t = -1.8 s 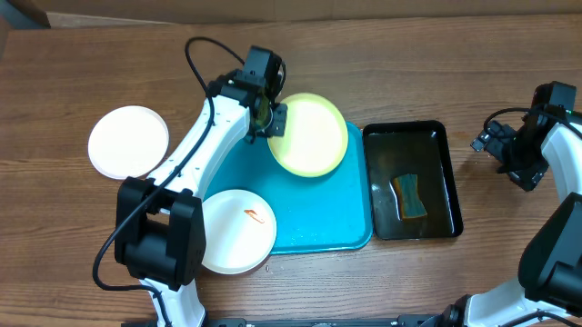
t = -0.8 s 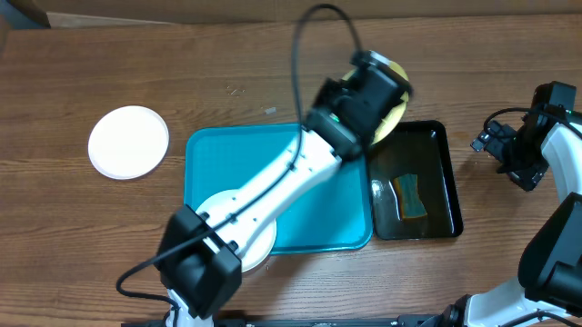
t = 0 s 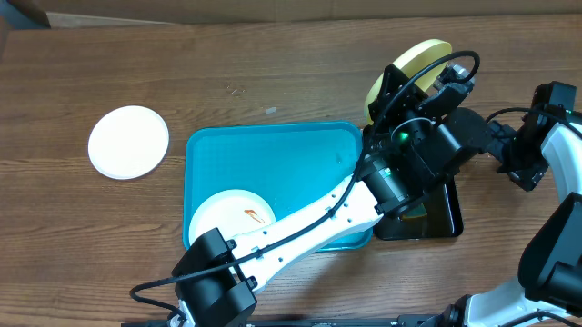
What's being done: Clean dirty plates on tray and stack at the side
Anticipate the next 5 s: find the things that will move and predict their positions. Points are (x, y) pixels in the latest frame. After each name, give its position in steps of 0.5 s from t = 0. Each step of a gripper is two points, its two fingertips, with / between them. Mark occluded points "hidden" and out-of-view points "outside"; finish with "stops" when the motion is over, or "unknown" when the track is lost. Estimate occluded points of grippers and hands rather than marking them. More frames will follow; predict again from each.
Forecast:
yellow plate: (408, 84) (396, 125) (334, 94) (143, 103) (128, 130) (125, 137) (126, 139) (127, 141) hidden (127, 141) (127, 141)
robot's left gripper: (389, 67)/(389, 68) (369, 108)/(369, 108) (280, 88)/(281, 88) (110, 127)/(110, 127) (92, 160)/(92, 159) (106, 162)/(129, 129) (194, 132)/(203, 111) (270, 130)/(272, 129) (230, 170)/(230, 170) (178, 212)/(187, 205) (180, 238)/(202, 221)

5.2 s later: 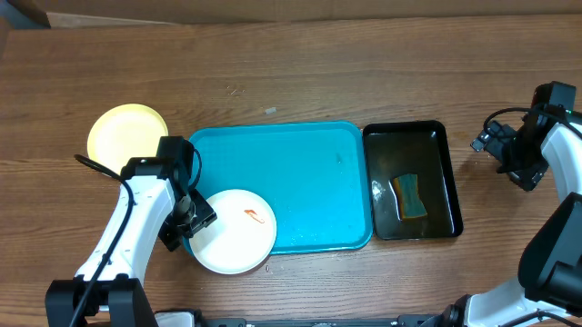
white plate: (233, 232) (233, 232) (234, 231) (236, 231) (236, 231) (245, 214) (256, 194) (272, 179) (284, 181) stops
robot's left gripper: (181, 244)/(204, 227) (185, 253)/(205, 238) (194, 252)/(205, 244) (194, 255)/(212, 242) (196, 263)/(208, 255) (208, 255)/(209, 254) (223, 224)/(223, 224) (237, 194)/(237, 194) (242, 188)/(254, 183) (237, 183)/(251, 179) (245, 189)/(250, 188)

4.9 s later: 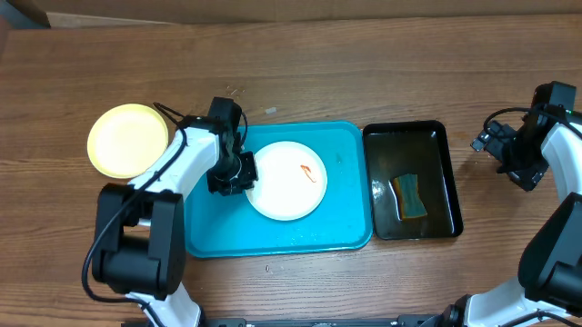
white plate: (286, 181) (289, 170) (290, 166) stops
robot's left gripper: (243, 190)/(251, 188) (251, 178)/(251, 178) (252, 172)/(253, 172) stops
robot's right gripper: (476, 151)/(512, 178) (476, 151)/(512, 178) (476, 151)/(512, 178) (443, 147)/(470, 177) (411, 172)/(448, 190) (395, 201)/(427, 205) (411, 215)/(415, 215) (390, 199)/(429, 205) (397, 189)/(415, 192) (387, 180)/(421, 185) (398, 200)/(421, 203)

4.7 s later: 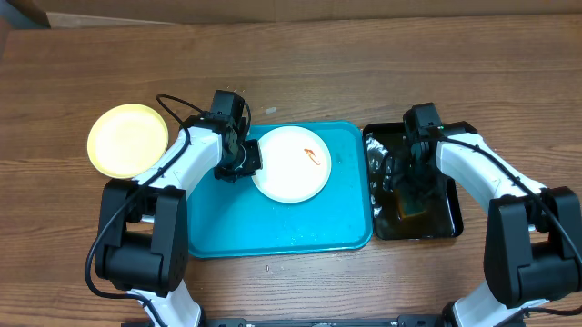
green and yellow sponge: (410, 195) (409, 196) (411, 194) (417, 187) (423, 180) (419, 178) (415, 176) (390, 156) (365, 135) (314, 152) (312, 158)
robot's right gripper: (390, 189)/(423, 194) (400, 199)/(418, 202) (410, 202)/(411, 202) (422, 178)/(422, 178) (426, 179)/(426, 179) (420, 177)/(420, 177) (418, 177)/(418, 177) (416, 176)/(417, 176) (368, 138)/(368, 139) (322, 149)/(322, 149) (319, 153)/(324, 152)

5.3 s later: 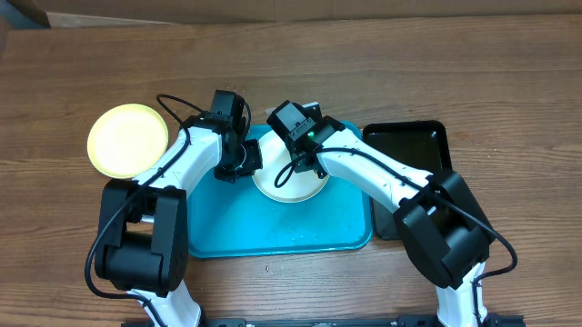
green and yellow sponge: (312, 158) (312, 158) (315, 156) (314, 158) (314, 162) (314, 160) (302, 163) (311, 156) (365, 150) (418, 171) (416, 179)
robot's right gripper: (316, 155)/(326, 152) (310, 155)/(328, 148) (298, 151)/(335, 131) (303, 156)/(323, 146) (318, 159)/(320, 158) (314, 163)/(317, 162) (315, 161)/(317, 161) (293, 164)/(293, 164) (401, 148)/(401, 148) (419, 174)/(420, 174) (416, 152)/(453, 160)

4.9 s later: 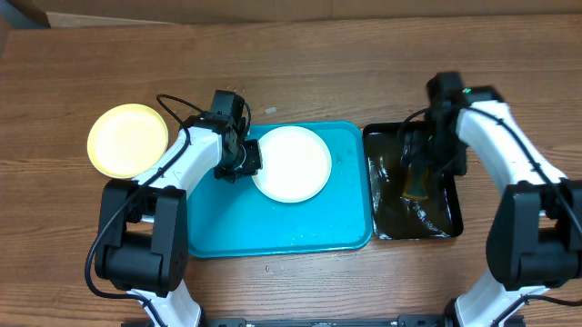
white plate: (291, 164) (293, 164) (294, 168) (296, 164) (304, 130) (348, 128) (391, 132) (402, 134) (376, 126) (221, 97) (144, 118)
robot's left gripper: (249, 171)/(256, 170) (254, 172)/(260, 171) (259, 173)/(259, 173) (256, 166)/(256, 166) (254, 127)/(254, 127) (316, 116)/(316, 116) (367, 126)/(367, 126) (375, 116)/(375, 116) (333, 113)/(333, 113) (174, 117)/(174, 116) (83, 150)/(83, 149)
robot's right gripper: (408, 168)/(442, 173) (465, 140)/(506, 162) (467, 133)/(506, 157) stops

